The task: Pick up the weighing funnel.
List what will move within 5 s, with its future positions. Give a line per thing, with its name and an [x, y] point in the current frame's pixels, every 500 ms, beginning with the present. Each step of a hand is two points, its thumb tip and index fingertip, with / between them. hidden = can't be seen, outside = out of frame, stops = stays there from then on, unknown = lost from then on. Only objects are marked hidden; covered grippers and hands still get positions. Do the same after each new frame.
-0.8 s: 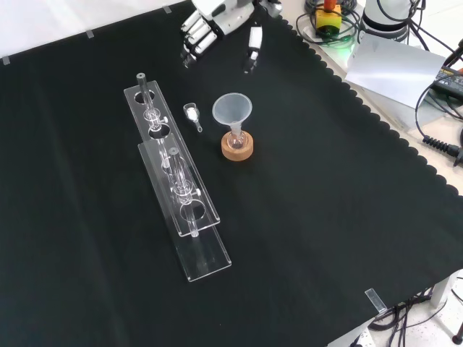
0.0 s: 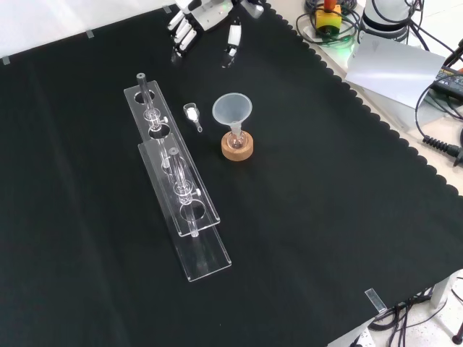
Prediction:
white five-fingered robot hand: [224, 66]/[174, 61] [216, 78]/[171, 73] [209, 90]/[169, 86] [204, 100]/[167, 95] [203, 106]/[167, 100] [203, 109]/[169, 104] [203, 112]/[171, 107] [203, 113]/[173, 110] [203, 114]/[176, 113] stops

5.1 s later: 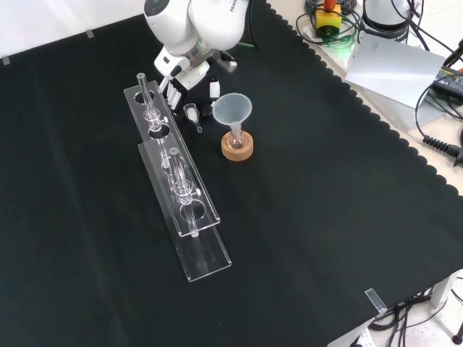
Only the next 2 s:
glass weighing funnel with white powder: [192, 116] [193, 116] [193, 116] [192, 110] [191, 104]
white five-fingered robot hand: [203, 114]/[178, 115] [202, 115]/[180, 116] [202, 116]/[182, 117] [201, 109]/[181, 110] [201, 103]/[180, 103]

